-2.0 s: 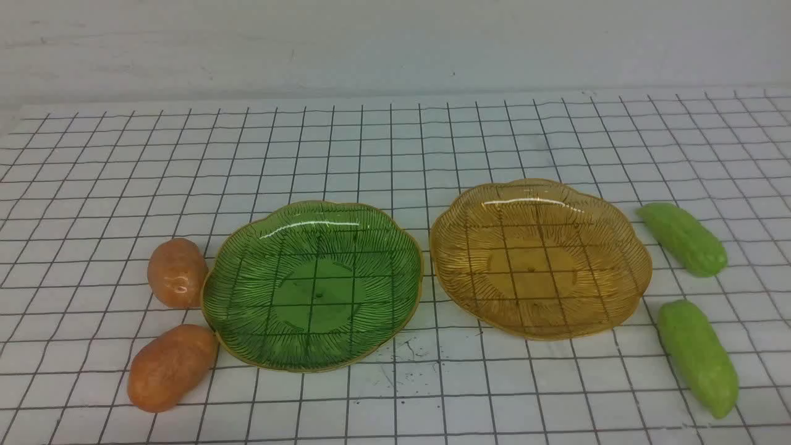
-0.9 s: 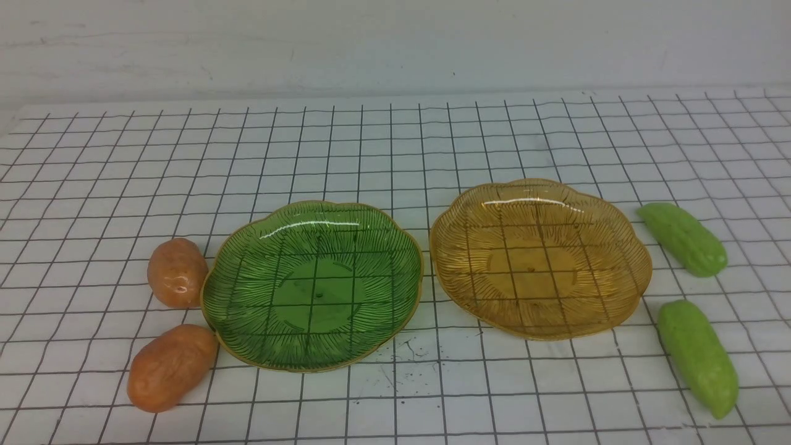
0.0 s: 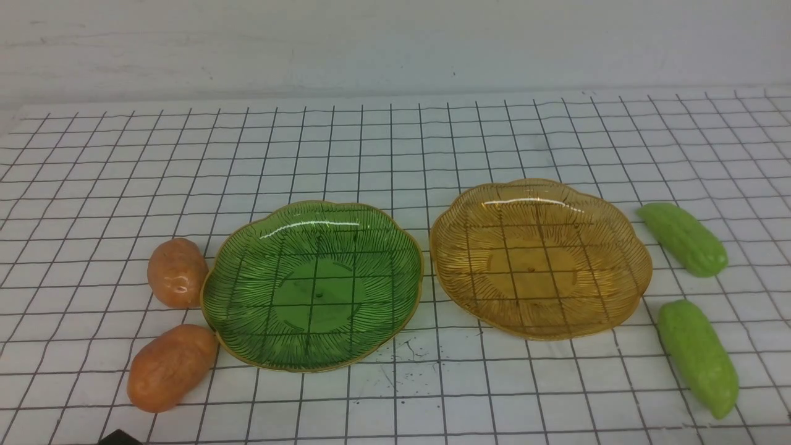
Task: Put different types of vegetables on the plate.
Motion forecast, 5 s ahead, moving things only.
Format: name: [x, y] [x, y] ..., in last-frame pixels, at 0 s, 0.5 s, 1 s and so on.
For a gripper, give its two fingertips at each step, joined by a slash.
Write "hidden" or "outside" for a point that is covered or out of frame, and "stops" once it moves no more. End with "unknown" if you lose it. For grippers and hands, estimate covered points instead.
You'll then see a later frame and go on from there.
green gourd: [698, 357] [698, 357] [698, 357] [698, 357] [737, 333] [579, 224] [560, 253] [586, 246] stops
green gourd: [685, 239] [685, 239] [685, 239] [685, 239] [685, 239] [685, 239] [685, 239] [685, 239] [688, 239] [649, 169] [556, 273]
robot's left gripper: [129, 444]/[129, 444] [122, 387]/[122, 387] [202, 441]/[202, 441] [202, 437]/[202, 437] [199, 433]/[199, 433] [199, 432]/[199, 432] [199, 432]/[199, 432] [199, 432]/[199, 432] [199, 432]/[199, 432] [193, 435]/[193, 435] [187, 437]/[193, 436]
robot's right gripper: outside outside [761, 344]/[772, 345] [684, 352]/[745, 352] [711, 354]/[753, 349] [539, 250]/[571, 245] [539, 263]/[594, 250] [670, 216]/[734, 208] [679, 262]/[719, 254] [630, 194]/[666, 197] [545, 281]/[597, 269]

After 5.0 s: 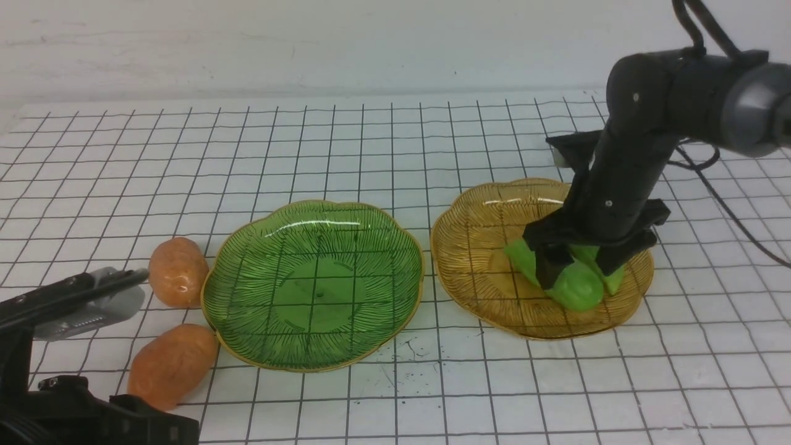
large brown potato: [172, 367] [172, 367] [172, 365] [170, 362] [183, 365] [263, 284] [321, 270] [352, 298] [361, 302] stops
small brown potato: [178, 273] [178, 273] [178, 273] [178, 273] [178, 273] [178, 273] [178, 273] [178, 273] [180, 272] [210, 268] [247, 264]
robot's left gripper: [187, 437]/[193, 436] [128, 389]/[166, 387] [128, 353]/[183, 357] [151, 349]/[195, 365] [133, 382]/[174, 398] [167, 231]/[214, 241] [296, 250]/[341, 253] [213, 208]/[271, 197] [149, 259]/[200, 238] [142, 255]/[190, 241] [271, 227]/[319, 233]
robot's right gripper: [545, 281]/[597, 269] [555, 227]/[602, 219] [635, 238]/[636, 237] [638, 248]/[638, 248] [634, 249]/[634, 249] [624, 250]/[624, 250] stops

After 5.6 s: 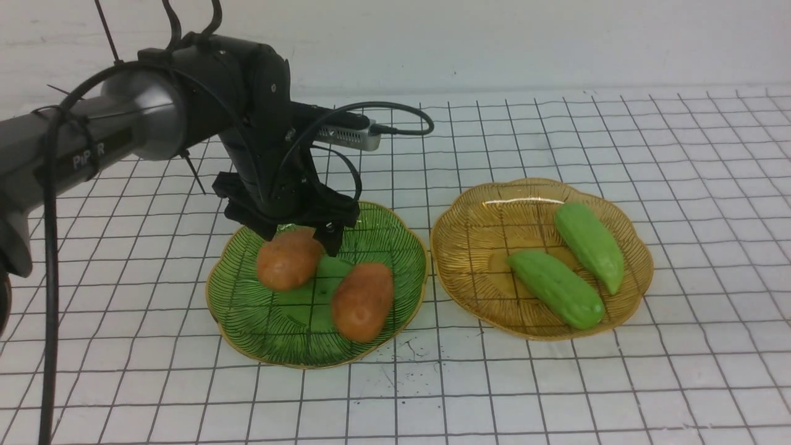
robot's left gripper: [277, 235]/[333, 249] [280, 211]/[306, 218] [288, 213]/[288, 213] [262, 188]/[262, 188] [212, 134]/[212, 134] [32, 246]/[32, 246] outside [50, 393]/[50, 393] [40, 263]/[40, 263] [62, 345]/[62, 345] outside

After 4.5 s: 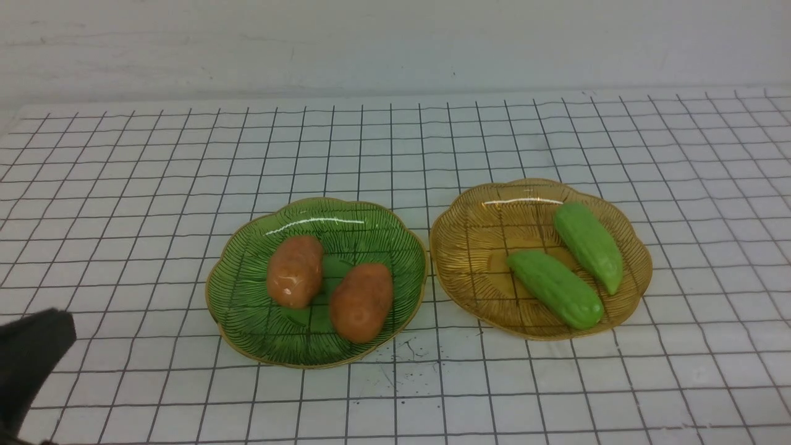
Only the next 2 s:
robot's left gripper: [65, 332]/[65, 332] outside stops

